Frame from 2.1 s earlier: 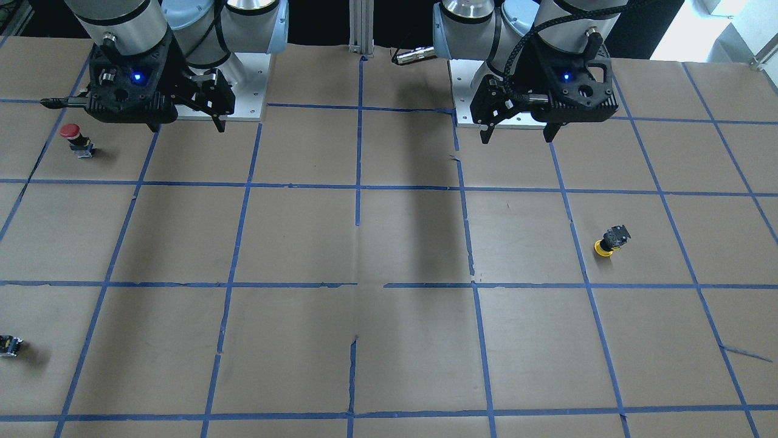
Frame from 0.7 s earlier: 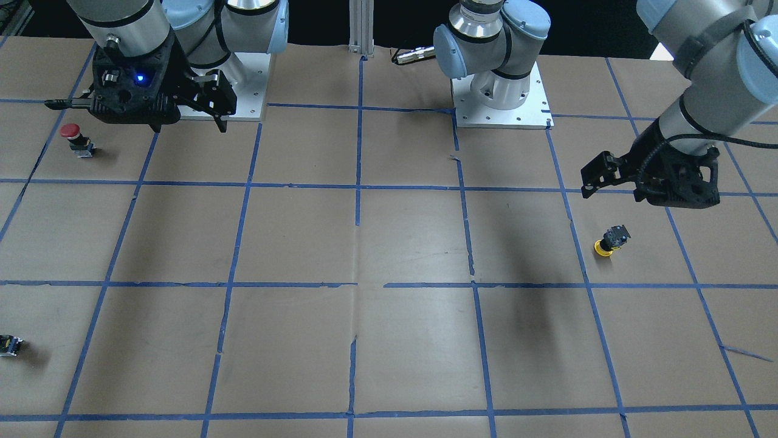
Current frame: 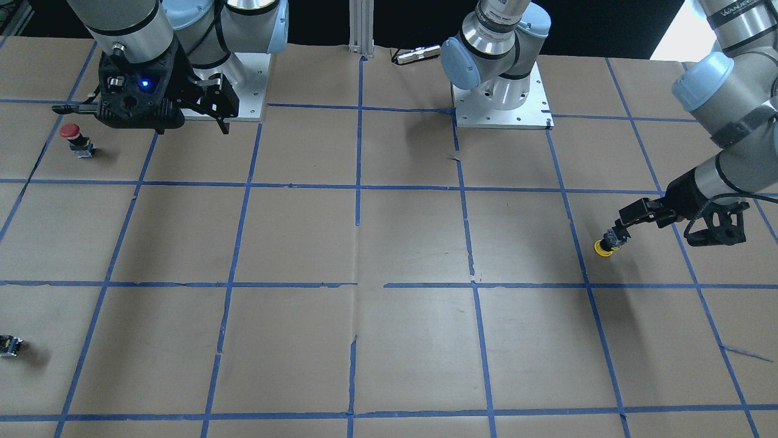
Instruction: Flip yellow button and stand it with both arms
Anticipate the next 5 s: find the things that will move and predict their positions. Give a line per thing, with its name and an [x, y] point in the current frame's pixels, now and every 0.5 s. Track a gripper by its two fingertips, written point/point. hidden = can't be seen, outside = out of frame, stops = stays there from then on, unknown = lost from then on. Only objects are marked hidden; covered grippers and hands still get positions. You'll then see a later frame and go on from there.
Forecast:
yellow push button: [611, 241] [611, 241] [611, 241] [604, 245] [557, 242] [457, 207] [370, 144] [331, 104] [309, 82] stops
robot's left gripper: [653, 225]/[616, 227] [637, 231]/[604, 234] [630, 232]/[602, 236] [623, 236]/[610, 238] [574, 241]/[560, 239] [469, 205]/[458, 199] [383, 130]/[376, 122] [342, 85]/[335, 77] [326, 70]/[319, 63] [325, 70]/[318, 64] [334, 85]/[327, 81]
robot's right gripper: [224, 130]/[165, 130] [224, 130]/[166, 130] [225, 130]/[166, 130] [221, 131]/[162, 130] [221, 131]/[162, 130] [245, 137]/[197, 123] [274, 145]/[251, 116] [281, 139]/[275, 100] [288, 132]/[285, 89] [288, 122]/[286, 79] [290, 119]/[288, 77]

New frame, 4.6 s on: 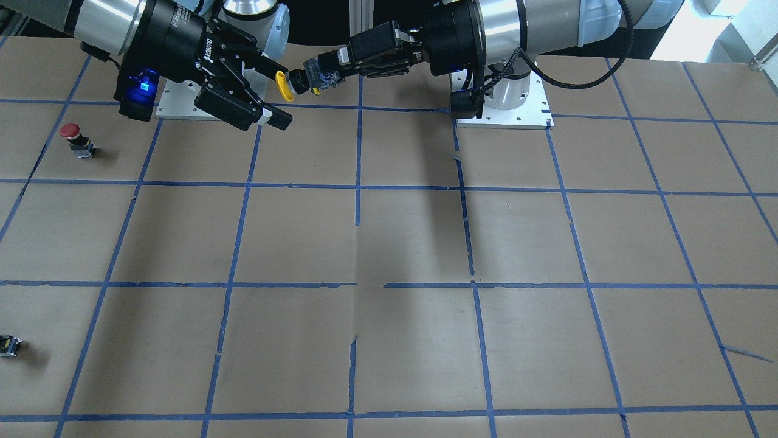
yellow push button: [305, 79] [309, 84] [312, 90] [312, 88] [310, 79] [307, 73] [306, 71] [304, 70] [304, 69] [290, 76] [249, 94]
robot's left gripper: [325, 70]/[318, 65] [338, 91]/[332, 89] [338, 81]/[333, 82] [324, 67]/[318, 69] [322, 64]/[317, 67] [320, 56]/[315, 58] [319, 56]/[315, 58] [319, 56]/[314, 58] [319, 55]/[313, 57] [330, 49]/[317, 54] [336, 49]/[319, 43]
robot's right gripper: [289, 122]/[286, 79] [291, 118]/[288, 76] [294, 115]/[291, 77] [293, 116]/[291, 75] [300, 111]/[298, 72] [305, 109]/[303, 82] [306, 104]/[305, 85] [307, 103]/[306, 84] [306, 104]/[305, 84] [300, 107]/[300, 88] [242, 129]/[238, 116]

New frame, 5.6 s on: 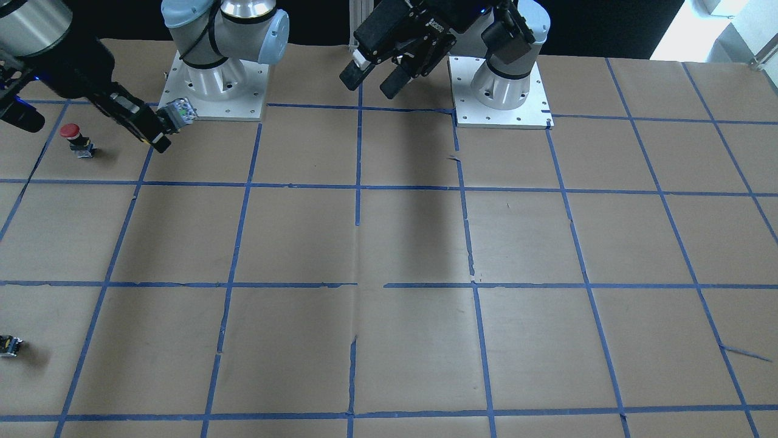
yellow push button: [170, 119] [93, 152] [66, 170] [44, 184] [34, 194] [35, 209] [35, 224] [35, 236] [36, 238] stops
robot's left gripper: [382, 94]/[346, 86] [481, 136]/[430, 134] [536, 171]/[475, 169] [559, 167]/[494, 161] stops
robot's right gripper: [165, 148]/[149, 138] [86, 180]/[66, 166] [58, 195]/[39, 180] [37, 205]/[20, 189] [19, 210]/[3, 193] outside [4, 244]/outside [19, 251]/[12, 232] stops

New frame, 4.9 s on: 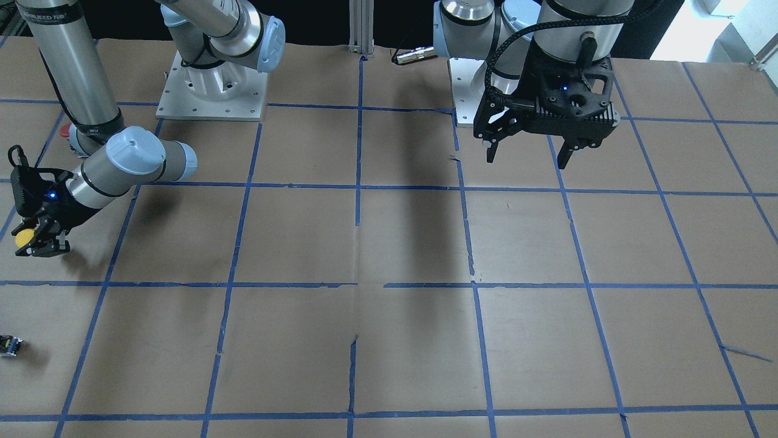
robot's right gripper: [16, 253]/[13, 235] [15, 252]/[12, 234] [8, 248]/[6, 230] [11, 250]/[9, 232] [10, 253]/[7, 227] [6, 255]/[1, 219] outside outside [5, 226]/outside [79, 199]/[39, 164] [149, 170]/[98, 146]

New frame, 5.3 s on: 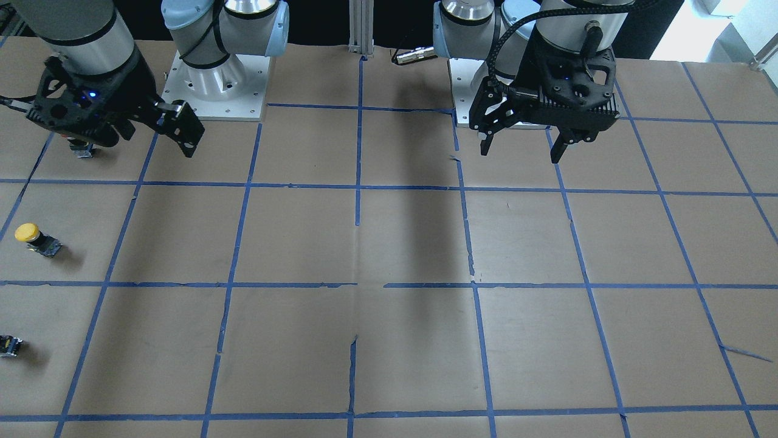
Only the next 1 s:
robot's right gripper: [190, 152]/[134, 136] [227, 126]/[171, 118] [206, 125]/[148, 118]

